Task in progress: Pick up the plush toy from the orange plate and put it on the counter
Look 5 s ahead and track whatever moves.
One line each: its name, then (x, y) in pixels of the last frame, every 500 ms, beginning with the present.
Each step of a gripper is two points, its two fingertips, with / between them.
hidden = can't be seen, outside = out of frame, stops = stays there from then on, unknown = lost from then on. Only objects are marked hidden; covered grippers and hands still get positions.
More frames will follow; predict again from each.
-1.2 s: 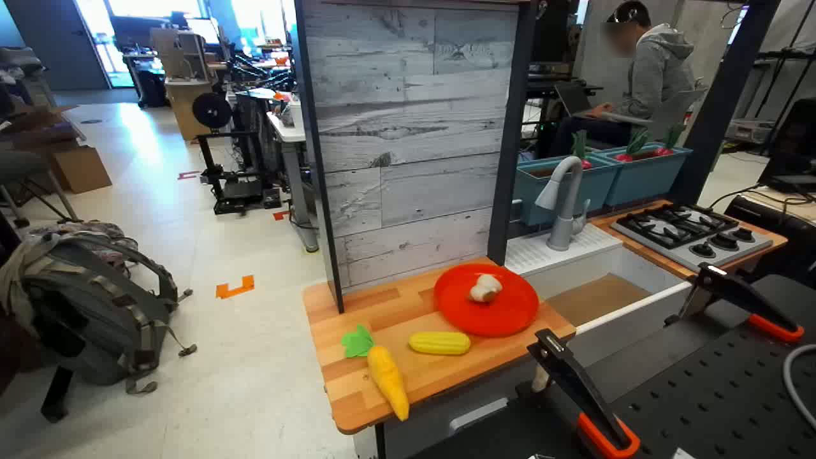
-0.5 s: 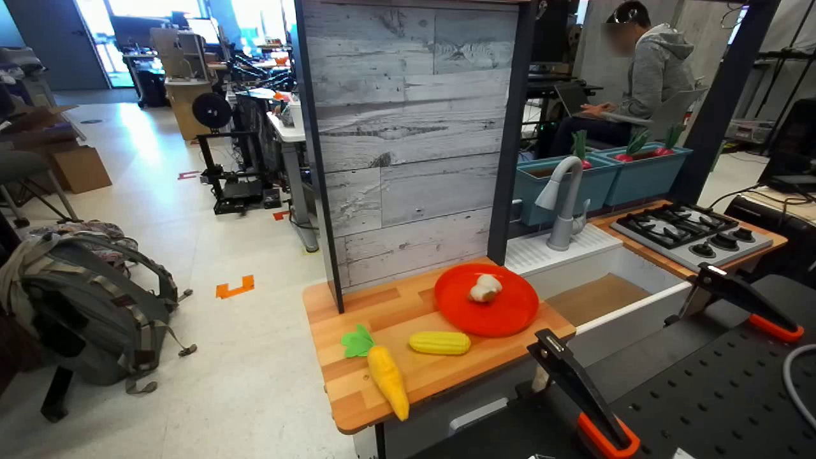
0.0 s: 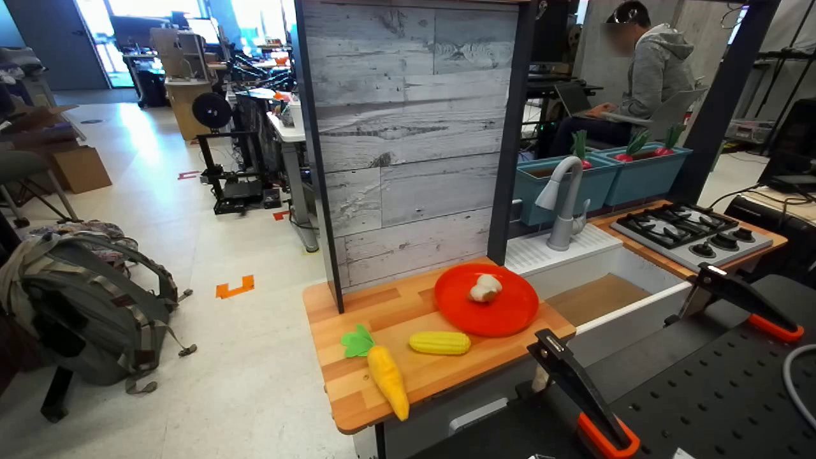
white and brown plush toy: (485, 288) (485, 288) (485, 288) (485, 288) (485, 288) (480, 287) (474, 286) (474, 279) (467, 262) (435, 262) (408, 287)
gripper: outside outside (633, 117)/(575, 118) (559, 198)/(508, 204) (517, 251)/(468, 257) (495, 283)/(449, 289) (482, 289)/(457, 292) (472, 285)/(466, 286) (466, 262)/(460, 262) (427, 258)/(420, 260) (398, 289)/(392, 291)

